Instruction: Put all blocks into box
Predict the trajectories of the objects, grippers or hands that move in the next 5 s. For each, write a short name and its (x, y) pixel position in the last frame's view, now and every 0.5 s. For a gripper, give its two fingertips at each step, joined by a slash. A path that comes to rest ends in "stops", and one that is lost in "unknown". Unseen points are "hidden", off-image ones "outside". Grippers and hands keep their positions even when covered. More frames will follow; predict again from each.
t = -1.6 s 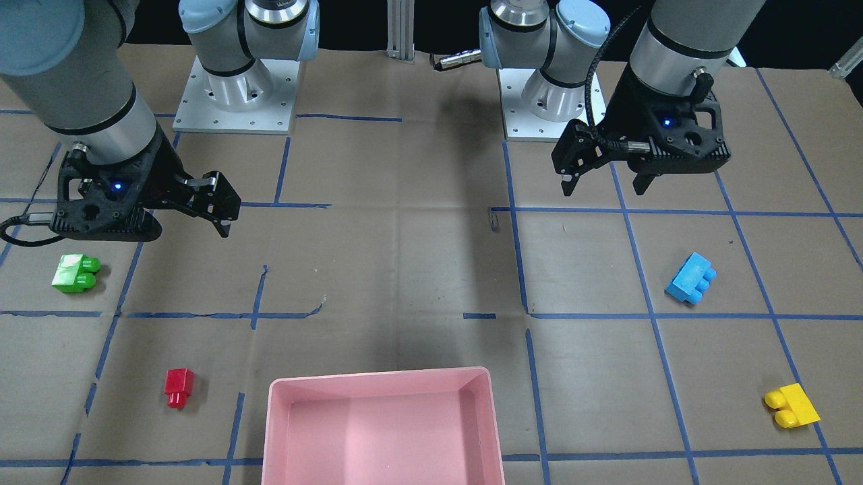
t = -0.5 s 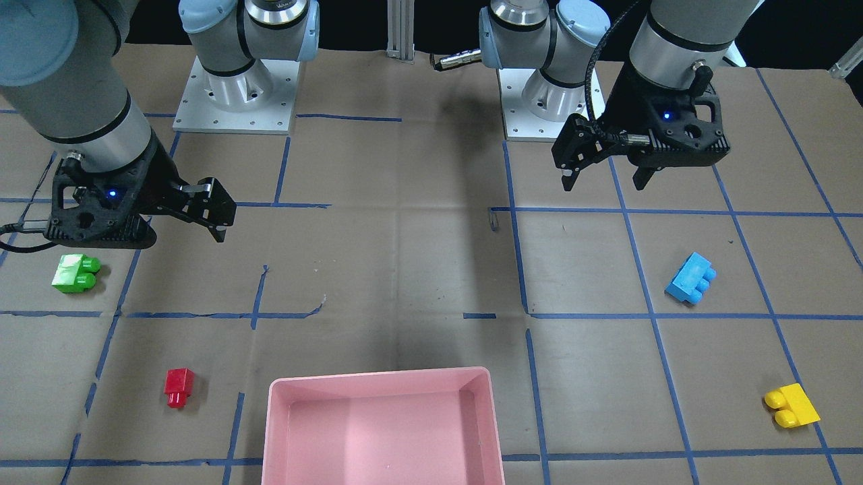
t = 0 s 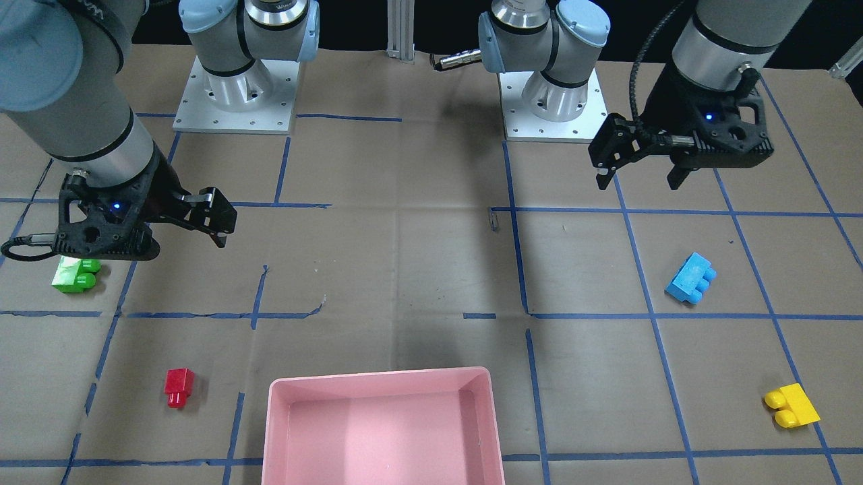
robot's left gripper: (673, 187)/(608, 187) (790, 192)/(730, 183) (798, 203)/(745, 179) (781, 242)/(738, 203) (753, 288)/(714, 250) (726, 303)/(690, 268) (705, 303)/(672, 270) (704, 300)/(671, 268) (702, 297)/(676, 272) (701, 293)/(688, 282) (705, 291)/(701, 287)
robot's right gripper: (221, 244)/(153, 241) (144, 249)/(75, 244) (43, 238)/outside (10, 251)/outside (44, 259)/outside (87, 251)/(38, 253) (88, 258)/(40, 261) (91, 262)/(42, 265) (96, 263)/(46, 266) (99, 265)/(50, 268) (98, 269)/(53, 272)

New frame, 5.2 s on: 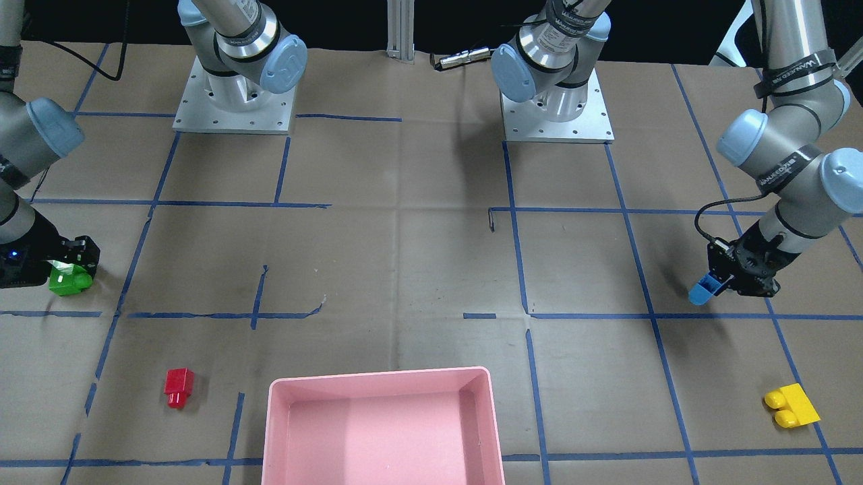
green block: (70, 276) (44, 279) (18, 283) (111, 333) (212, 387) (314, 441) (334, 419) (334, 411) stops
blue block: (709, 283) (743, 293) (776, 304) (680, 340) (575, 379) (470, 418) (420, 444) (413, 449) stops
robot's left gripper: (716, 292)/(713, 290) (772, 291)/(768, 289) (769, 319)/(764, 317) (643, 370)/(638, 369) (501, 395)/(497, 396) (463, 423)/(459, 424) (477, 430)/(434, 440) (537, 411)/(474, 420) (699, 354)/(632, 352) (812, 314)/(751, 312) outside/(815, 306)
robot's right gripper: (92, 270)/(54, 273) (67, 276)/(30, 278) (49, 275)/(8, 283) (155, 303)/(118, 323) (282, 394)/(245, 424) (341, 421)/(303, 453) (348, 407)/(290, 455) (269, 387)/(206, 429) (163, 352)/(95, 379) (152, 383)/(86, 394) (187, 370)/(130, 372)

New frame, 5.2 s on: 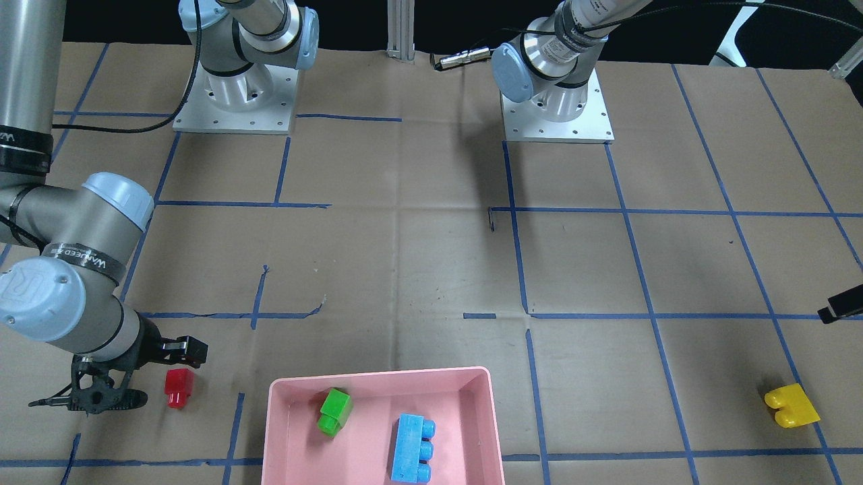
red block: (178, 388) (178, 388) (182, 388) (189, 387) (196, 387) (272, 420) (374, 461) (414, 470) (422, 472) stops
yellow block: (792, 406) (792, 406) (792, 406) (792, 406) (792, 406) (793, 406) (797, 405) (814, 388) (782, 367) (657, 368) (506, 390)
robot's left gripper: outside/(824, 319) outside/(842, 368) (855, 386)/(814, 401) (814, 386)/(777, 402) (805, 393)/(768, 408) (806, 398)/(770, 412) (797, 401)/(773, 411) (823, 392)/(795, 400) (830, 349)/(790, 351) (694, 357)/(648, 354) (512, 383)/(469, 384)
robot's right gripper: (196, 363)/(141, 364) (200, 372)/(146, 372) (205, 376)/(157, 377) (205, 372)/(186, 373) (197, 362)/(175, 364) (287, 394)/(264, 401) (397, 442)/(373, 455) (420, 431)/(369, 461) (354, 413)/(293, 437) (261, 337)/(189, 358) (244, 231)/(166, 250)

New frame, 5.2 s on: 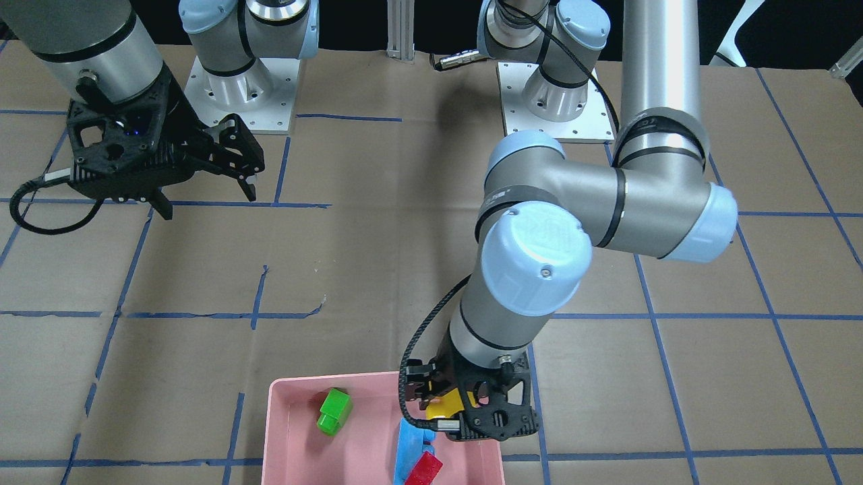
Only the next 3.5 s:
yellow block: (449, 401) (429, 430) (436, 423) (444, 414) stops
robot's left gripper: (474, 398)/(431, 400) (447, 426)/(403, 430) (476, 390)/(412, 396) (534, 279)/(470, 283) (603, 199)/(540, 194) (632, 184)/(565, 180) stops
robot's right gripper: (251, 203)/(175, 218) (260, 176)/(191, 179) (267, 172)/(203, 174) (264, 172)/(200, 174) (248, 166)/(181, 164) stops

